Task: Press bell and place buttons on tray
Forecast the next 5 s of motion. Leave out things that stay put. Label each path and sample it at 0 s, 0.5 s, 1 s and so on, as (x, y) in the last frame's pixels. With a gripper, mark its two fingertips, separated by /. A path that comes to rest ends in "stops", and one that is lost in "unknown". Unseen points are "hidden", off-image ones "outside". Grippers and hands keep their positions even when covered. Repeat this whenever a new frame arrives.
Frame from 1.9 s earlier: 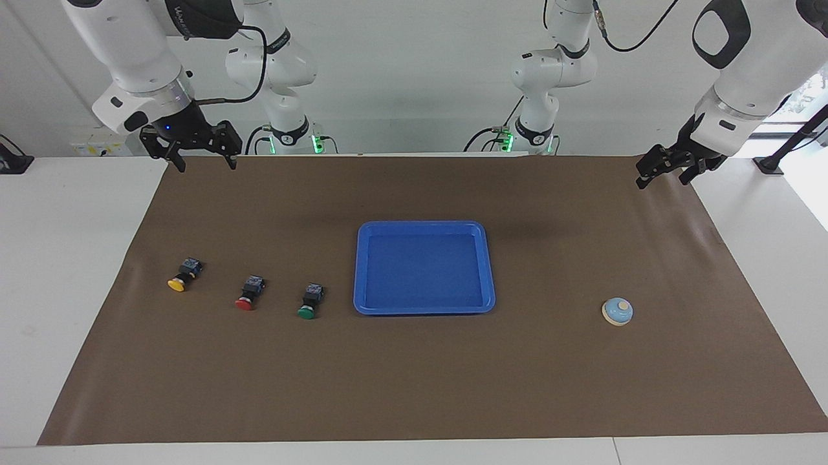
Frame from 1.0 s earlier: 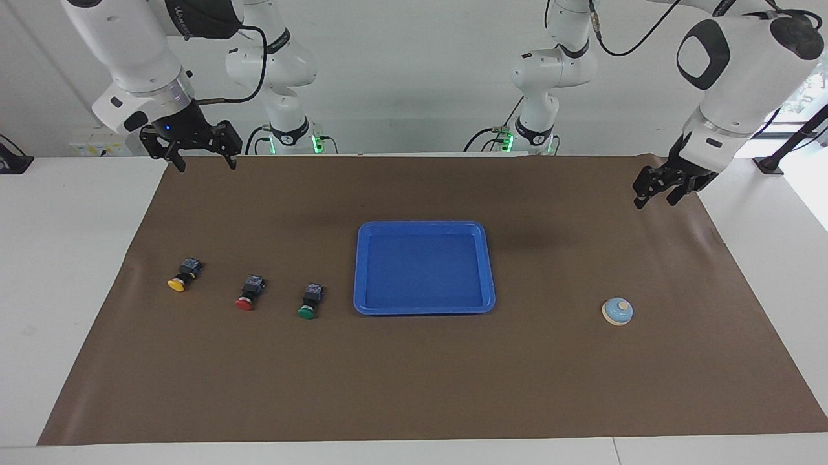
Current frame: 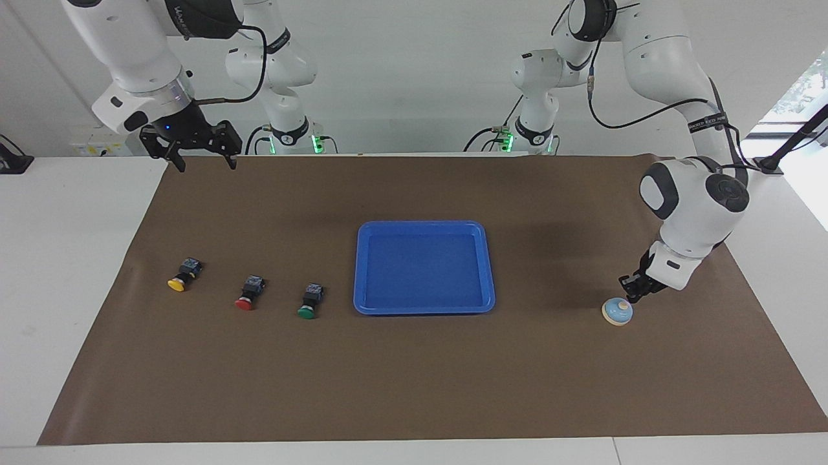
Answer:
robot's left gripper: (633, 298)/(633, 298) (628, 300)/(629, 300) (627, 302)/(628, 302) (628, 304)/(628, 304) (646, 286)/(647, 286) (660, 225)/(687, 219) (656, 185)/(696, 176) (650, 186)/(688, 178) (639, 179)/(679, 175) stops
robot's right gripper: (184, 168)/(232, 166) (184, 168)/(232, 166) (184, 168)/(232, 166) (184, 168)/(232, 166) (184, 168)/(232, 166) (184, 168)/(232, 166) (184, 168)/(232, 166) (183, 167)/(230, 165) (181, 167)/(229, 165) (190, 182)/(237, 180) (245, 240)/(287, 242)

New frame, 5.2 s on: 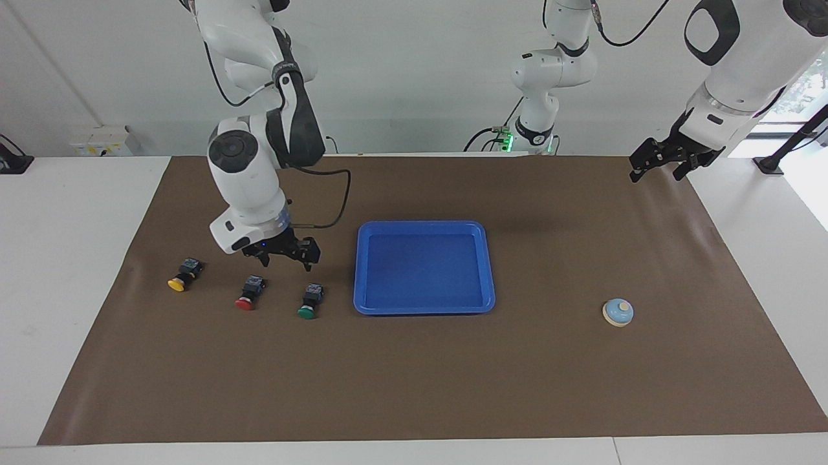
green push button: (310, 301) (310, 301) (310, 302) (311, 301) (333, 289) (367, 269) (384, 265) stops
robot's right gripper: (267, 263)/(306, 268) (291, 300)/(327, 305) (296, 302)/(326, 307) (305, 303)/(320, 306) (309, 294)/(325, 296) (361, 268)/(377, 269) (376, 270)/(391, 271) (379, 268)/(394, 270) (370, 263)/(404, 266) (329, 249)/(367, 257) (227, 264)/(268, 270)

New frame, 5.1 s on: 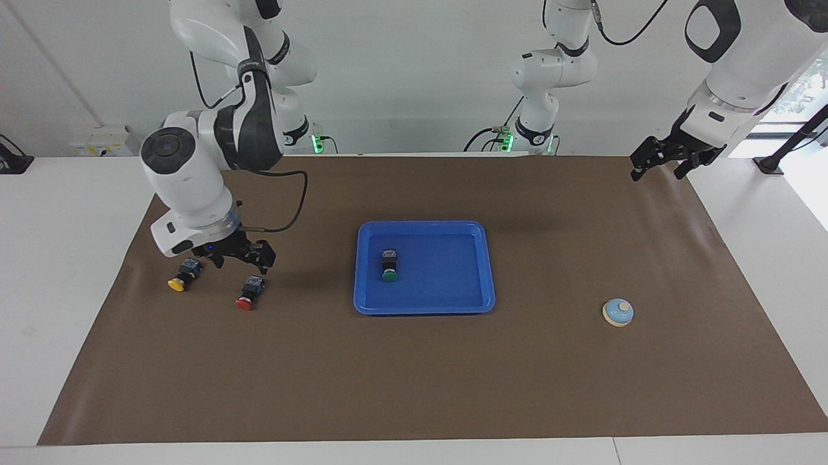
red push button: (250, 292) (250, 292) (250, 292) (250, 292) (254, 290) (277, 277) (358, 257) (408, 255) (419, 262) stops
robot's right gripper: (220, 265)/(261, 271) (214, 282)/(251, 289) (228, 288)/(263, 294) (241, 291)/(262, 295) (244, 288)/(260, 291) (265, 274)/(283, 276) (354, 251)/(372, 253) (415, 254)/(431, 256) (411, 262)/(426, 264) (404, 257)/(433, 261) (385, 244)/(420, 253)

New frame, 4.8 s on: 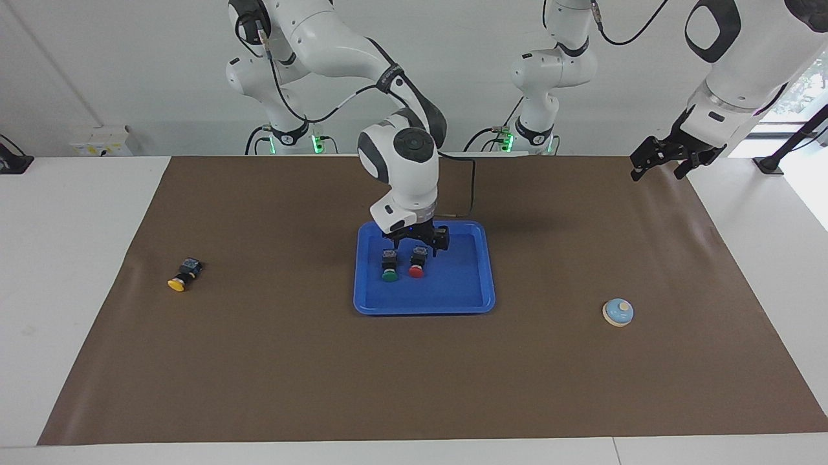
yellow push button: (185, 274) (185, 274) (185, 274) (185, 274) (185, 274) (186, 276) (191, 276) (220, 273) (297, 260) (387, 235) (430, 239)
robot's right gripper: (398, 247)/(433, 255) (322, 245)/(360, 256) (214, 263)/(254, 272) (174, 271)/(208, 280) (171, 271)/(203, 281) (180, 272)/(203, 279) (188, 274)/(202, 277) (219, 269)/(235, 273) (297, 257)/(313, 261) (382, 232)/(397, 236) (434, 242)/(449, 245)

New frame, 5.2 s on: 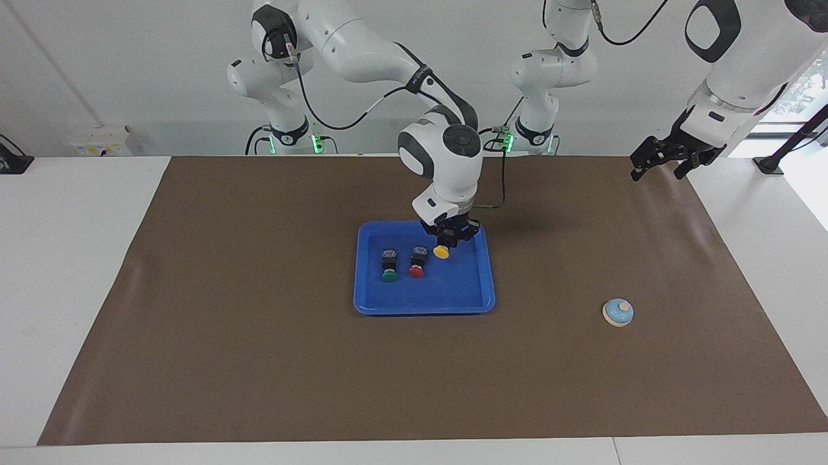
robot's left gripper: (638, 177)/(678, 174) (638, 177)/(678, 174) (638, 177)/(678, 174) (638, 177)/(678, 174) (639, 181)/(680, 178) (641, 215)/(654, 214) (630, 276)/(630, 276) (627, 297)/(628, 297) (626, 302)/(627, 302) (631, 306)/(631, 306) (634, 305)/(635, 305)
robot's right gripper: (440, 243)/(454, 245) (445, 250)/(459, 250) (439, 244)/(466, 245) (406, 246)/(442, 252) (318, 241)/(358, 248) (226, 225)/(271, 226) (186, 156)/(234, 156) (178, 155)/(226, 155) stops

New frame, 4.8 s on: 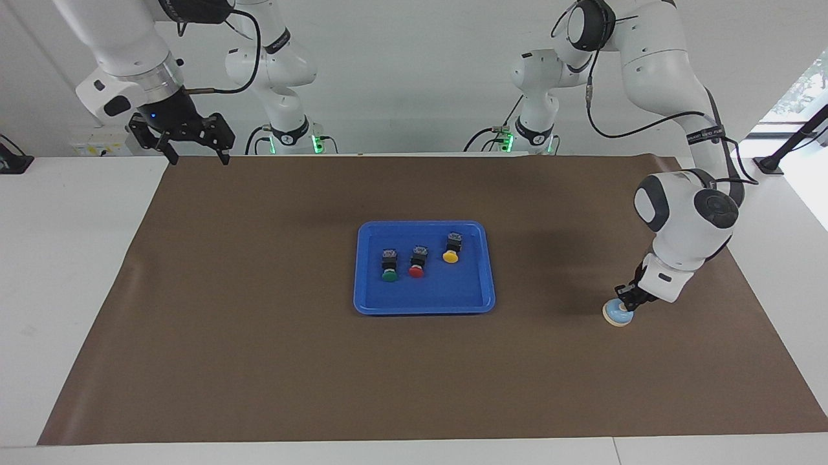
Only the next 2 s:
robot's left gripper: (631, 306)/(631, 306) (654, 277)/(658, 276) (659, 226)/(696, 218) (647, 207)/(686, 199) (636, 201)/(673, 195)

